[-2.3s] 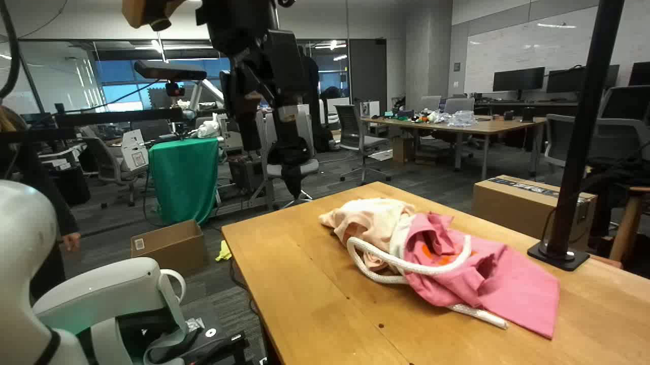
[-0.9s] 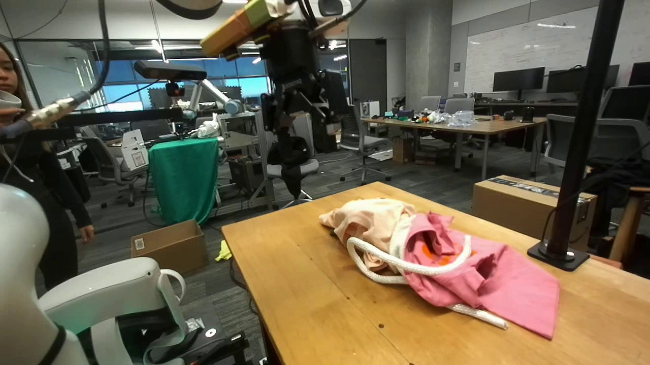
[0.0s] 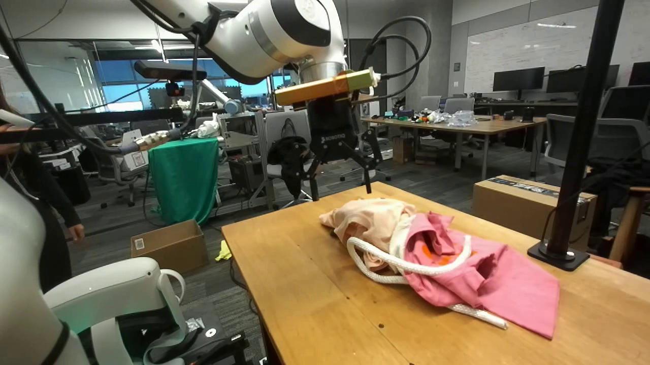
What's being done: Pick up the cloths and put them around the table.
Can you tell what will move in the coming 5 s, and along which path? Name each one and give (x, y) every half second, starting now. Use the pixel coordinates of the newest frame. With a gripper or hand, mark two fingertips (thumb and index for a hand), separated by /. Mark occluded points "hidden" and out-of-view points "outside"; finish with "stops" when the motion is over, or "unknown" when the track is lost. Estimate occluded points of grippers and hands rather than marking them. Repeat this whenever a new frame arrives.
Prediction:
white rope: (418, 276) (418, 276) (418, 276) (418, 276) (418, 276) (418, 276) (422, 275) (426, 274) (486, 264) (550, 253) (605, 243)
human hand on the left: (18, 126)/(34, 126) (27, 141)/(44, 139) (27, 157)/(46, 154) (23, 165)/(42, 162) (22, 165)/(41, 162) (20, 164)/(39, 160) outside outside outside outside outside
human hand on the right: (83, 232)/(79, 241) (72, 236)/(68, 245) (74, 236)/(70, 245) (78, 235)/(74, 245) (78, 235)/(74, 245) (79, 235)/(75, 245) (80, 236)/(76, 246) (81, 237)/(77, 247) (79, 238)/(74, 248) (76, 239)/(72, 249) (73, 240)/(69, 249)
gripper: (369, 193)/(320, 201) (383, 196)/(335, 207) (386, 211)/(341, 222) (379, 240)/(335, 246) (380, 249)/(334, 255) (375, 255)/(348, 259) (367, 259)/(362, 260) (383, 246)/(377, 247) (424, 191)/(416, 194) (501, 143)/(487, 149) outside

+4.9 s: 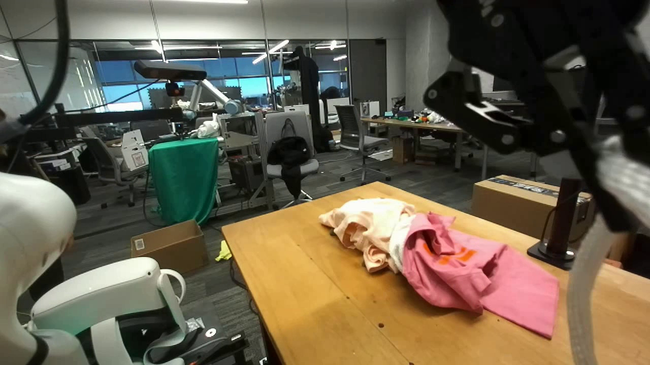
human hand on the left: outside outside outside outside (20, 144)/(32, 148) (40, 145)/(59, 144) (57, 154)/(79, 152) (60, 166)/(82, 164) (57, 168)/(78, 165) (51, 166)/(70, 163) (47, 164)/(63, 161)
gripper: outside/(646, 224) outside outside outside (567, 183)/(484, 206) (468, 178)/(415, 191) (431, 191)/(385, 198) (442, 217)/(395, 221) (470, 229)/(420, 236) (464, 237)/(434, 241) (449, 241)/(448, 241)

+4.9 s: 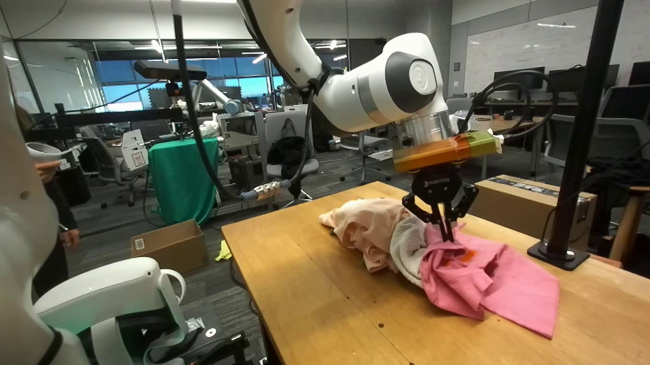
pink cloth: (489, 279) (499, 269) (512, 259) (578, 243) (622, 262) (626, 281) (630, 300) (632, 308) stops
human hand on the left: (47, 164)/(63, 161) (36, 155)/(52, 155) (24, 144)/(39, 147) (34, 146)/(48, 156) (42, 151)/(54, 164) outside outside outside (25, 139)/(43, 142) (33, 140)/(52, 142) (46, 142)/(69, 142)
gripper: (451, 241)/(446, 242) (458, 234)/(457, 234) (526, 194)/(524, 195) (635, 139)/(634, 140) outside outside outside outside (572, 154)/(516, 182) (451, 174)/(412, 186) (385, 180)/(349, 185)

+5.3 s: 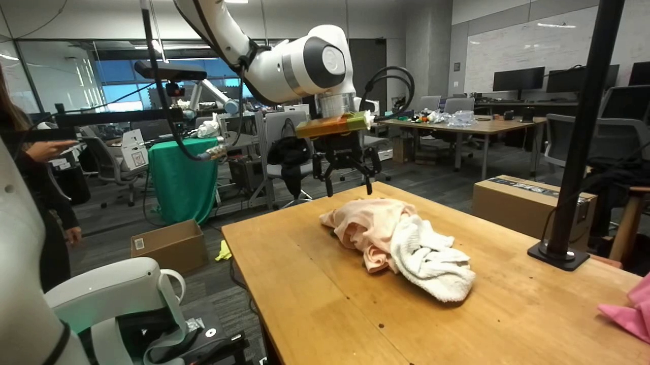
peach cloth: (370, 229) (370, 229) (370, 229) (370, 229) (370, 230) (371, 230) (375, 216) (374, 199) (378, 182) (382, 166) (381, 161)
human hand on the left: (53, 143)/(77, 142) (53, 143)/(73, 142) (53, 143)/(73, 142) (54, 146)/(75, 143) (53, 144)/(74, 142) (42, 127)/(59, 126) (30, 104)/(52, 103) (29, 88)/(49, 88) (50, 83)/(69, 84) (73, 79)/(91, 81) (91, 79)/(109, 81)
gripper: (370, 193)/(333, 196) (372, 211)/(335, 216) (381, 205)/(344, 213) (388, 204)/(351, 214) (388, 213)/(362, 220) (380, 216)/(375, 217) (383, 187)/(379, 188) (381, 158)/(378, 159) (376, 130)/(373, 132) (383, 113)/(380, 115) (387, 118)/(384, 119)

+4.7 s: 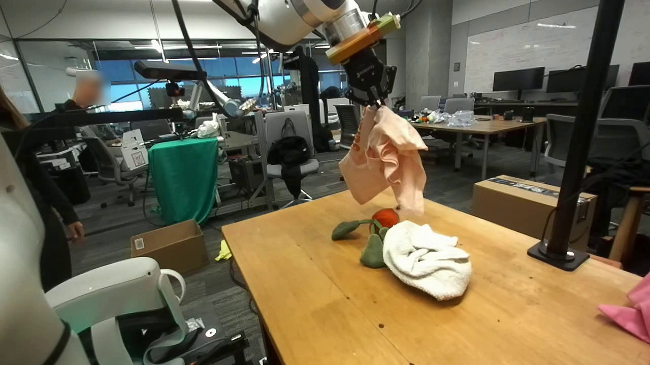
peach cloth: (384, 158) (378, 164) (372, 171) (377, 170) (378, 170) (379, 179) (382, 192) stops
human hand on the left: (83, 77)/(102, 80) (98, 80)/(116, 82) (113, 84)/(130, 85) (117, 83)/(132, 83) outside outside outside outside outside outside (39, 143)/(55, 145)
gripper: (388, 114)/(385, 115) (381, 120)/(379, 121) (375, 131)/(372, 132) (383, 131)/(380, 132) (383, 127)/(380, 128) (388, 130)/(376, 136) (401, 126)/(375, 138) (418, 138)/(387, 150) (408, 161)/(372, 168) (389, 183)/(350, 186) (375, 202)/(340, 204)

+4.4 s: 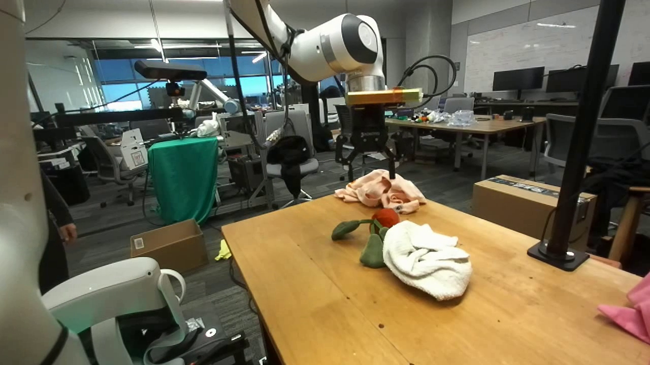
white towel: (428, 260) (428, 260) (428, 260) (428, 260) (428, 260) (428, 260) (427, 260) (432, 264) (439, 268) (457, 275) (478, 282)
human hand on the left: outside outside (48, 143)/(66, 143) (72, 145)/(92, 138) (78, 164)/(100, 159) (70, 170)/(94, 165) (66, 177)/(87, 171) stops
gripper: (393, 179)/(354, 182) (376, 199)/(341, 201) (380, 199)/(350, 207) (388, 190)/(361, 203) (408, 208)/(382, 221) (433, 227)/(405, 241) (435, 235)/(406, 248) (427, 248)/(401, 257) (422, 256)/(414, 259) (448, 263)/(446, 264) (468, 262)/(466, 262)

